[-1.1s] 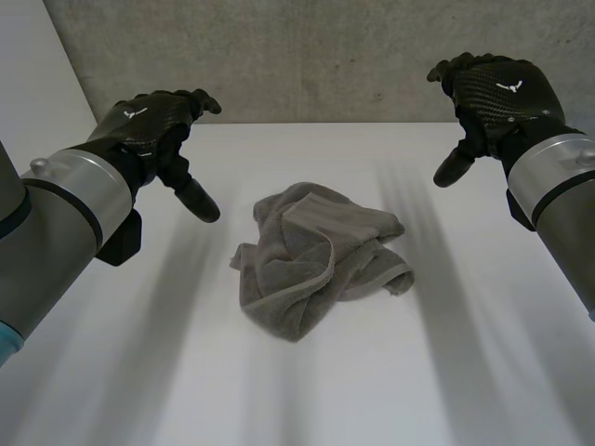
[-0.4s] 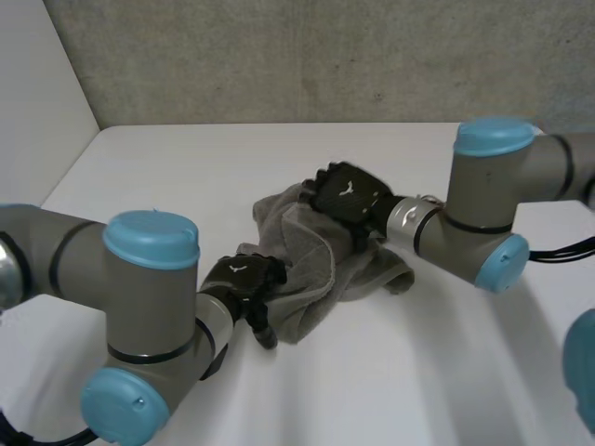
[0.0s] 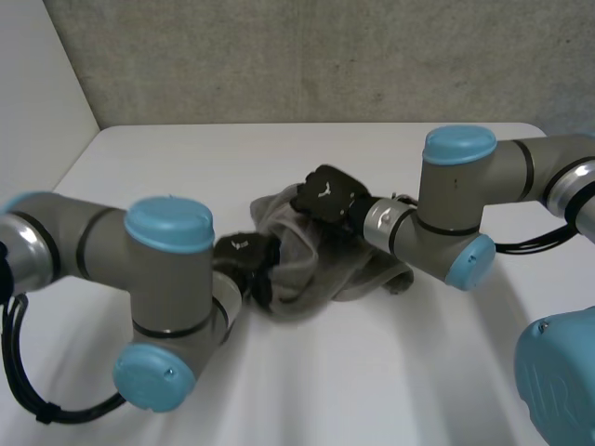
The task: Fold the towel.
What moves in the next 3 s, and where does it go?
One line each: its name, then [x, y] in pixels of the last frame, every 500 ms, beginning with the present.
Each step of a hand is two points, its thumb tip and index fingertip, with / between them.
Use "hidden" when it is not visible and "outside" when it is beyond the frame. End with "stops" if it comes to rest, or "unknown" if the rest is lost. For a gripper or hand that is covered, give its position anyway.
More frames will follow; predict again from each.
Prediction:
gray towel: [319, 252] [345, 279] [356, 292] [321, 225] [281, 167] [289, 263] [311, 266]
left hand: [266, 302]/[276, 259] [252, 317]/[266, 269] [248, 333]/[265, 283] [229, 232]/[241, 183] [210, 153]/[217, 106] [214, 345]/[231, 293] [189, 343]/[208, 270]
right hand: [333, 236]/[295, 205] [423, 299]/[377, 266] [425, 302]/[380, 254] [419, 207]/[385, 163] [428, 134]/[405, 102] [473, 273]/[459, 253] [499, 259]/[489, 239]

